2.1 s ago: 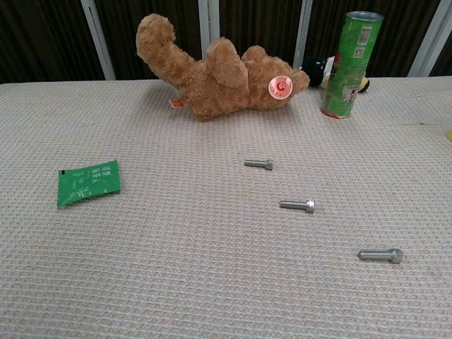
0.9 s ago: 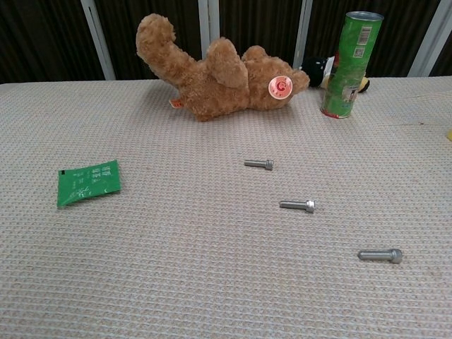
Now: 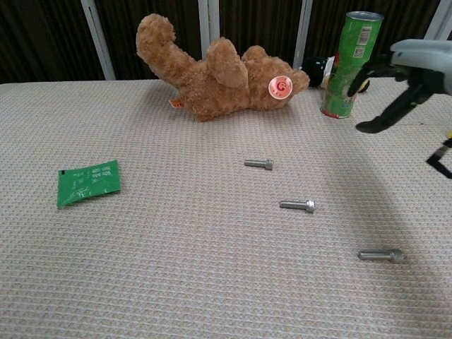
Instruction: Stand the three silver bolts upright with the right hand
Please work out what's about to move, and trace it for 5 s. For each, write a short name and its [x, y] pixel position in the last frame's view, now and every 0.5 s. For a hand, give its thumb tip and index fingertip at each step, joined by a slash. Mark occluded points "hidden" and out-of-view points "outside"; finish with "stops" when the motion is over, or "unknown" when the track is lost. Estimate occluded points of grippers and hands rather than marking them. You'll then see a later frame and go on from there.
silver bolt: [259, 165] [259, 165] [259, 165] [259, 165] [259, 165] [259, 165] [259, 165] [256, 165] [249, 160] [246, 154] [242, 153]
right robot hand: [357, 127]/[350, 95] [283, 142]/[285, 115] [256, 156]/[260, 136] [245, 163]/[249, 147] [246, 167]/[250, 155] [244, 167]/[248, 159] [249, 169]/[251, 161] [245, 166]/[247, 159] [237, 159]/[241, 152] [235, 152]/[239, 144] [232, 149]/[237, 142]

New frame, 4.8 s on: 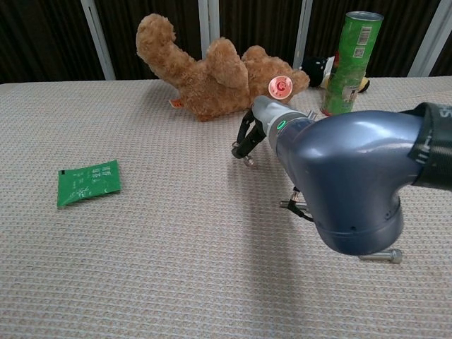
silver bolt: [244, 154] [241, 152] [238, 151] stops
right robot hand: [233, 150]/[238, 143] [231, 147]/[236, 140] [229, 145]/[235, 138] [229, 145]/[234, 139] [231, 146]/[235, 140] [233, 149]/[236, 138] [242, 153]/[244, 128] [273, 170]/[270, 140] [285, 196]/[282, 172] [286, 206]/[287, 186] [283, 210]/[285, 194]

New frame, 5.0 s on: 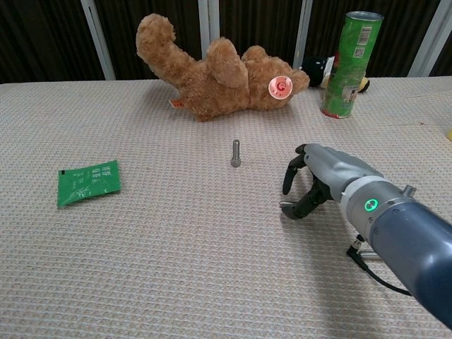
silver bolt: [298, 206] [298, 206] [298, 206] [297, 206] [286, 199] [278, 191] stops
right robot hand: [283, 210]/[285, 194] [282, 210]/[285, 198] [282, 210]/[286, 201] [280, 209]/[285, 201] [272, 198]/[277, 190] [265, 189]/[270, 181] [268, 186]/[273, 177] [269, 182]/[273, 175] [273, 181]/[273, 165] [299, 178]/[294, 155] [328, 205]/[319, 179]

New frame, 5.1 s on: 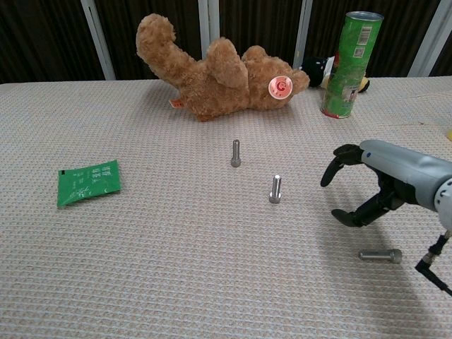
silver bolt: [381, 256] [381, 256] [381, 256] [381, 256] [381, 256] [381, 256] [382, 257] [382, 259] [379, 258] [366, 250] [355, 239]
right robot hand: [333, 212]/[323, 185] [349, 239]/[339, 213] [356, 249]/[347, 226] [359, 256]/[352, 235] [363, 261]/[357, 244] [365, 263]/[362, 250] [366, 264]/[365, 252] [365, 264]/[367, 253] [362, 258]/[364, 247] [349, 248]/[351, 237] [345, 239]/[347, 227]

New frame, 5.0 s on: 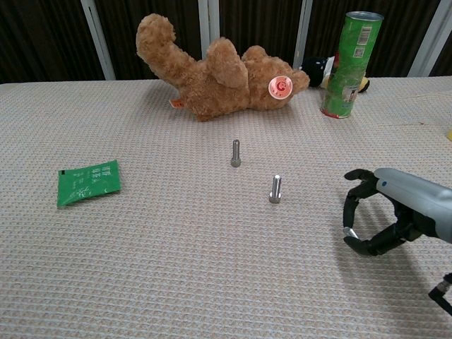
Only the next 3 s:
right robot hand: [345, 239]/[347, 227] [347, 236]/[349, 226] [349, 233]/[351, 223] [355, 232]/[355, 223] [356, 234]/[354, 224] outside outside

